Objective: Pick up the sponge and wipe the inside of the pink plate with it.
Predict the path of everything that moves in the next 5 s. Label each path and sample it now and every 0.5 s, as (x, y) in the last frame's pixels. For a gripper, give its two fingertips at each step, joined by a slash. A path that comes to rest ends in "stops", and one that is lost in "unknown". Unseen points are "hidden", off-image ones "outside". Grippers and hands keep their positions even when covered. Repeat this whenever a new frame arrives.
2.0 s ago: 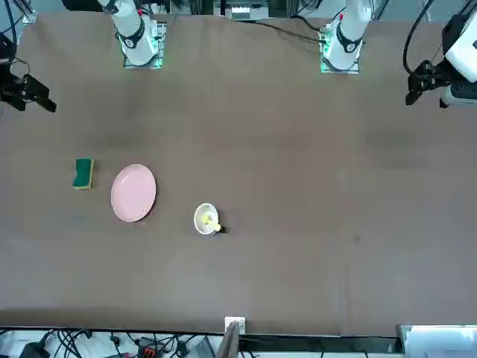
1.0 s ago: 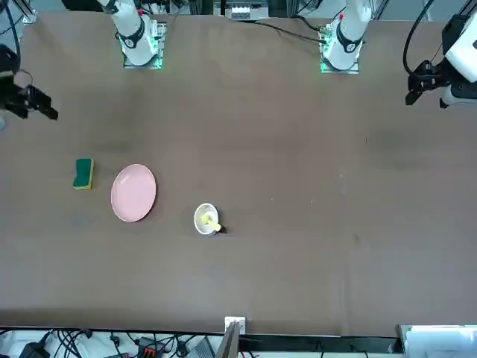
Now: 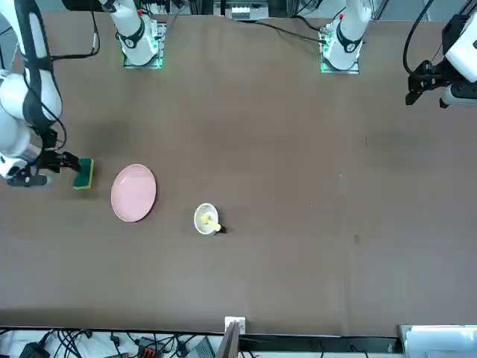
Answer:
green and yellow sponge: (83, 174) (83, 174) (83, 174) (83, 174) (83, 174) (83, 175) (91, 177) (108, 181) (125, 183) (130, 182) (131, 180)
left gripper: (80, 169)/(57, 172) (88, 171)/(68, 173) (91, 172)/(72, 173) (92, 172)/(73, 173) (91, 173)/(77, 173) (88, 173)/(81, 173) (95, 175)/(87, 175) (112, 179)/(104, 178) (129, 181)/(122, 181) (134, 181)/(127, 180) (134, 179)/(127, 178)

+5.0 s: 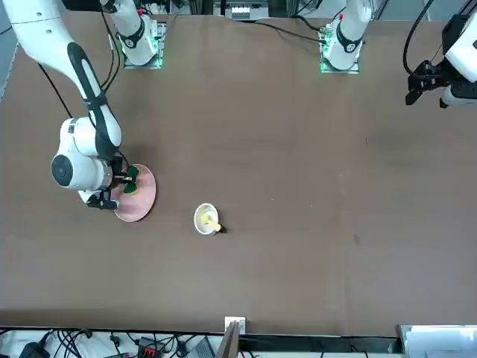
green and yellow sponge: (131, 180) (127, 184) (124, 192) (127, 200) (135, 203) (143, 198) (143, 188) (136, 179) (126, 180) (124, 192) (135, 198)
left gripper: (134, 179)/(127, 178) (130, 183)/(123, 182) (128, 192)/(121, 190) (130, 200)/(123, 198) (139, 204)/(132, 201) (147, 199)/(140, 196) (148, 190)/(141, 186) (140, 181)/(133, 177) (130, 182)/(123, 179) (129, 194)/(121, 190) (139, 200)/(132, 196)

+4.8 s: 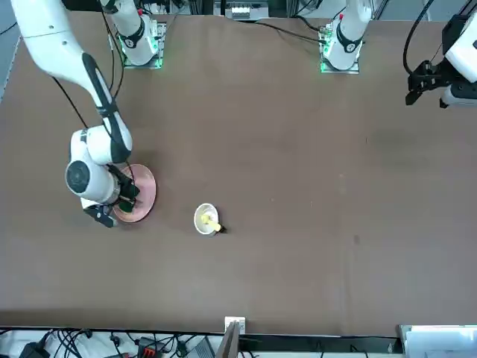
green and yellow sponge: (129, 198) (140, 198) (147, 186) (144, 181) (136, 175) (130, 175) (115, 177) (89, 172) (69, 161) (69, 157) (74, 153)
left gripper: (133, 200)/(126, 196) (144, 201)/(137, 196) (150, 189)/(143, 184) (147, 183)/(140, 179) (139, 177)/(132, 173) (134, 176)/(127, 173) (118, 178)/(110, 175) (93, 173)/(84, 171) (72, 162)/(64, 161) (72, 156)/(64, 155) (79, 152)/(67, 151)

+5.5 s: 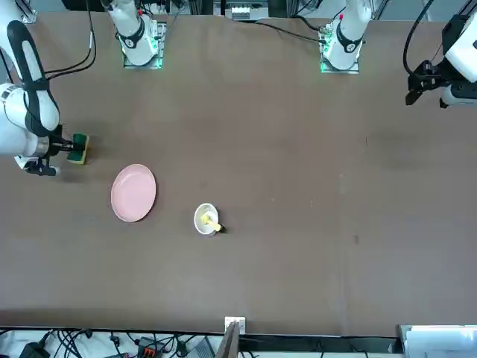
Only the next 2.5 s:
left gripper: (85, 148)/(69, 147) (83, 148)/(66, 147) (60, 155)/(36, 154) (58, 152)/(30, 151) (55, 148)/(25, 148) (54, 146)/(22, 146)

